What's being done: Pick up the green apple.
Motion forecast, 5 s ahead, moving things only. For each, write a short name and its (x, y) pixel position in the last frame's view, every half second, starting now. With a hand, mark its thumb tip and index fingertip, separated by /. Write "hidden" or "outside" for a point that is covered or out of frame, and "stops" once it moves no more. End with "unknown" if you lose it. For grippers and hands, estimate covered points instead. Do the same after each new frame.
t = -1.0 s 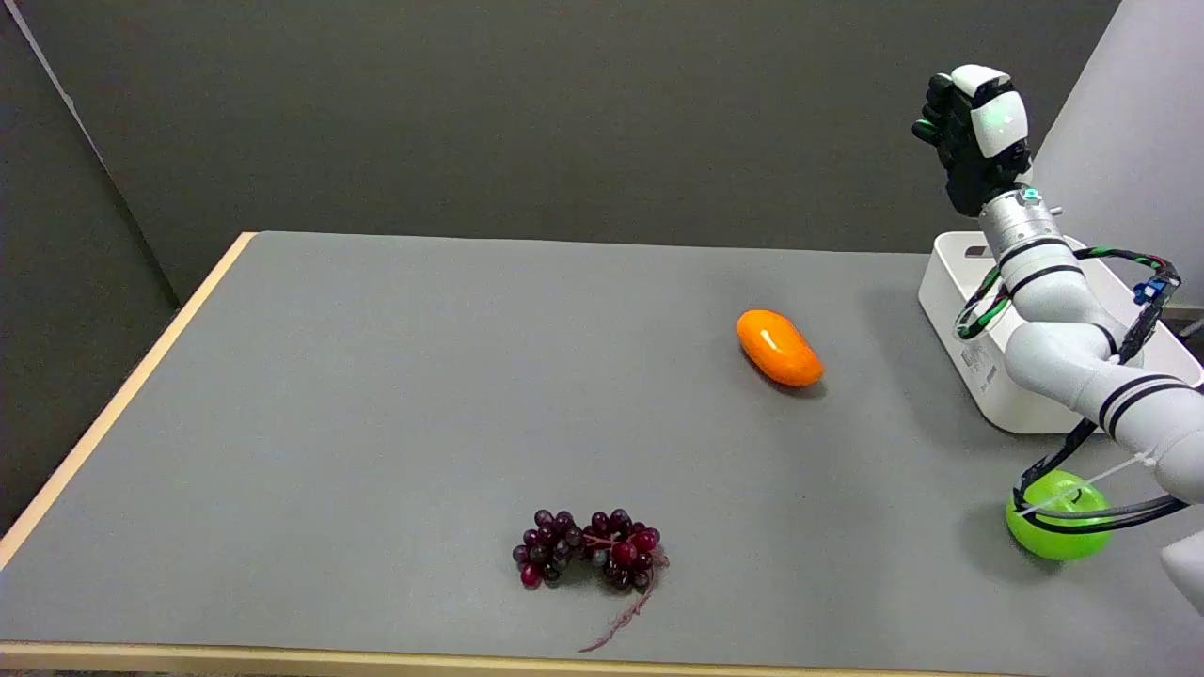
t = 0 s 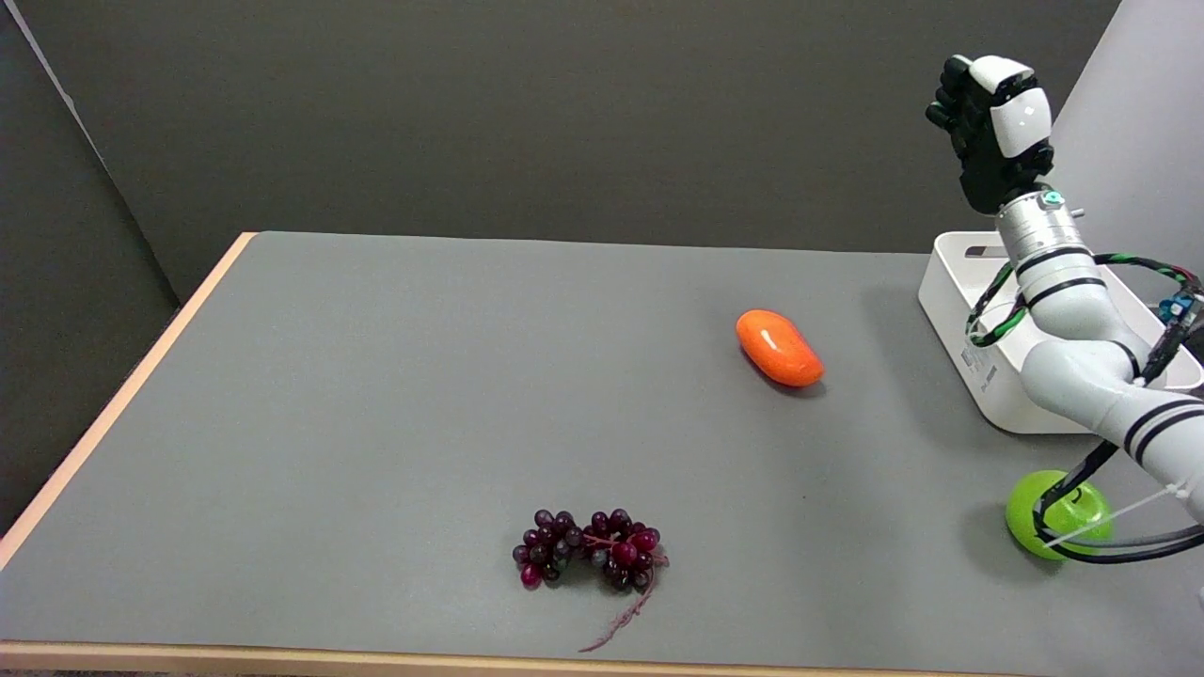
white and black robot hand: (958, 62)/(931, 115) (1033, 65)/(1010, 113) (1109, 67)/(1090, 111) (1170, 70)/(1153, 109) outside (1153, 305)/(1179, 299) (1092, 385)/(1123, 340) (1073, 438)/(1109, 390) (1055, 468)/(1093, 424) (1032, 472)/(1067, 431) (1019, 468)/(1051, 433)

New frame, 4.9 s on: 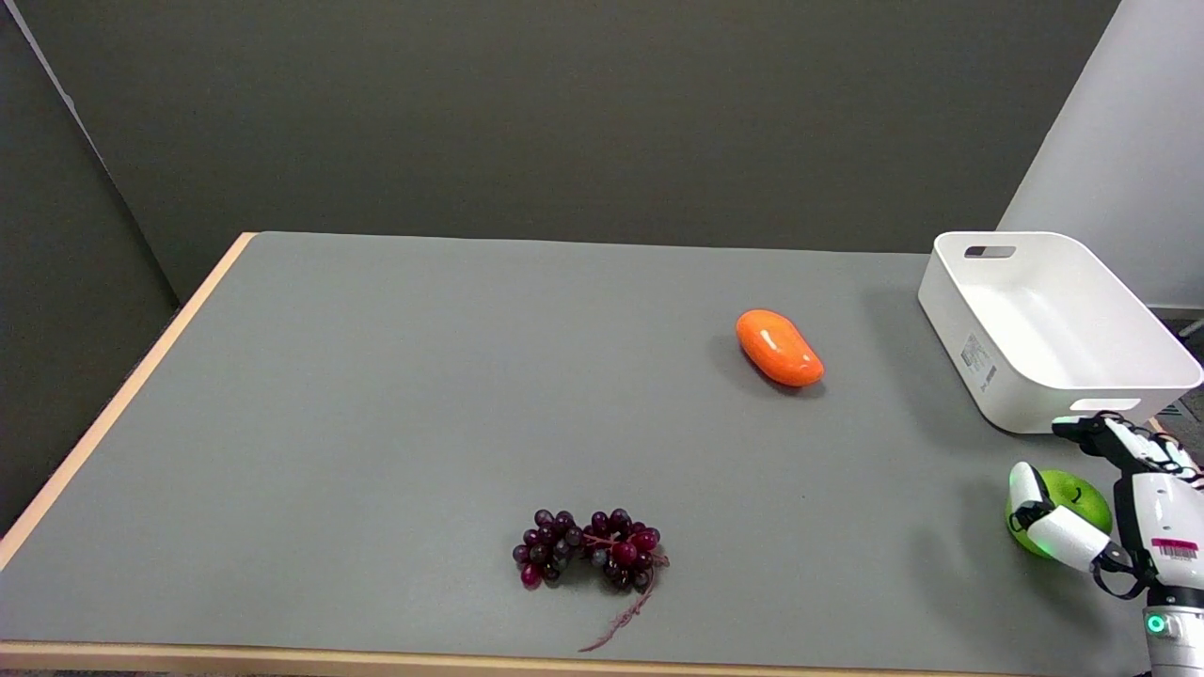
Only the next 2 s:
green apple: (1057, 515) (1057, 515) (1059, 510) (1072, 486) (1084, 434)
white and black robot hand: (1021, 466)/(1053, 429) (1010, 472)/(1040, 449) (999, 472)/(1031, 457) (1012, 440)/(1045, 434) (1020, 389)/(1063, 382)

